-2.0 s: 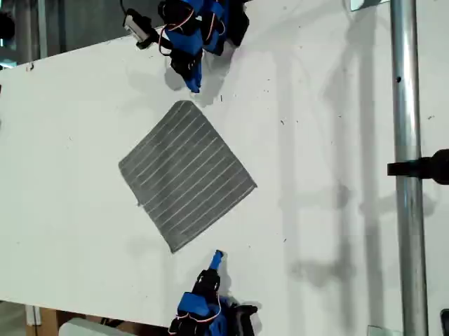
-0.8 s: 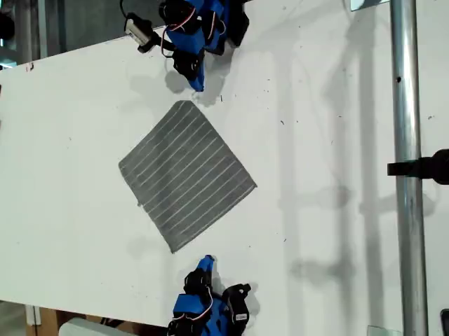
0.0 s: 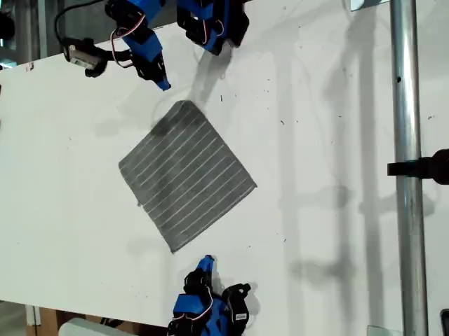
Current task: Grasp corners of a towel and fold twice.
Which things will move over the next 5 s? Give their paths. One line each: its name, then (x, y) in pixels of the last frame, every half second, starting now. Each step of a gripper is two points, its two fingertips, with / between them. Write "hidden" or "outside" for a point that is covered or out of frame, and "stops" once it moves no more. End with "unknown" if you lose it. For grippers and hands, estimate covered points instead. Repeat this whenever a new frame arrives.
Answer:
gray striped towel: (184, 174) (184, 174) (184, 174) (184, 174) (184, 168) (184, 167) (184, 167) (184, 167) (184, 167) (188, 169) (197, 172)
robot's left gripper: (210, 258)/(210, 257) (210, 258)/(210, 257) (210, 258)/(210, 257) (210, 258)/(210, 257) (209, 255)/(209, 255) (200, 250)/(200, 249) (201, 210)/(201, 209) (219, 173)/(219, 172) (239, 160)/(239, 159) (244, 167)/(245, 166) (264, 187)/(264, 186)
robot's right gripper: (164, 90)/(164, 90) (154, 95)/(144, 75) (173, 103)/(164, 82) (181, 103)/(175, 85) (182, 107)/(182, 106) (182, 107)/(182, 107) (182, 107)/(182, 107) (182, 107)/(182, 107) (182, 107)/(182, 107) (183, 108)/(183, 108) (197, 112)/(197, 112)

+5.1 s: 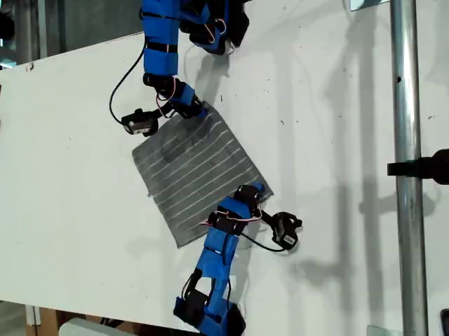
gray striped towel: (199, 173) (206, 177) (206, 177) (205, 173) (205, 173) (205, 174) (206, 175) (217, 176) (229, 176) (208, 174) (191, 176)
robot's left gripper: (266, 192)/(267, 191) (277, 228)/(277, 228) (247, 220)/(248, 220) (227, 210)/(235, 193) (259, 204)/(268, 186) (263, 202)/(266, 197) (265, 201)/(265, 200) (273, 214)/(274, 213) (282, 228)/(283, 227) (215, 218)/(215, 217) (174, 235)/(174, 234)
robot's right gripper: (201, 113)/(200, 112) (220, 126)/(220, 126) (218, 124)/(218, 124) (216, 117)/(216, 116) (213, 116)/(213, 115) (213, 117)/(213, 117) (212, 118)/(212, 118) (227, 120)/(227, 119) (249, 125)/(248, 125) (182, 135)/(182, 135) (142, 148)/(142, 147)

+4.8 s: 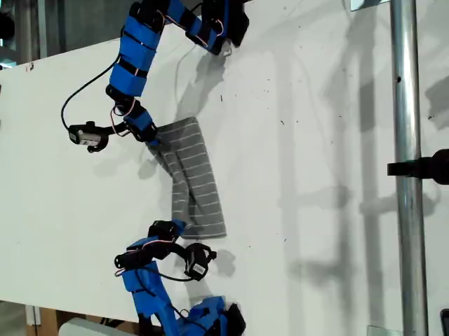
gray striped towel: (192, 175) (189, 178) (187, 180) (188, 179) (189, 182) (189, 182) (189, 182) (189, 182) (192, 178) (195, 167) (199, 144)
robot's left gripper: (182, 226)/(182, 225) (189, 235)/(189, 234) (202, 230)/(202, 229) (199, 241)/(200, 234) (190, 256)/(191, 249) (206, 256)/(206, 255) (219, 255)/(219, 254) stops
robot's right gripper: (153, 144)/(152, 144) (158, 145)/(158, 145) (174, 138)/(174, 138) (173, 128)/(168, 115) (159, 109)/(156, 89) (167, 81)/(173, 58) (171, 84)/(178, 62) (173, 114)/(177, 92) (179, 143)/(182, 127) (184, 113)/(184, 112) (183, 113)/(183, 113)

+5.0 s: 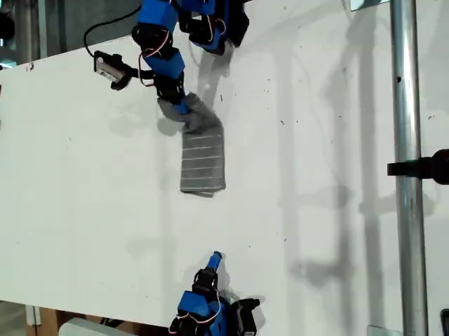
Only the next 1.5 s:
gray striped towel: (199, 144) (201, 155) (202, 162) (202, 162)
robot's right gripper: (183, 113)/(183, 113) (192, 165)/(192, 161) (158, 170)/(159, 165) (195, 100)/(195, 100)

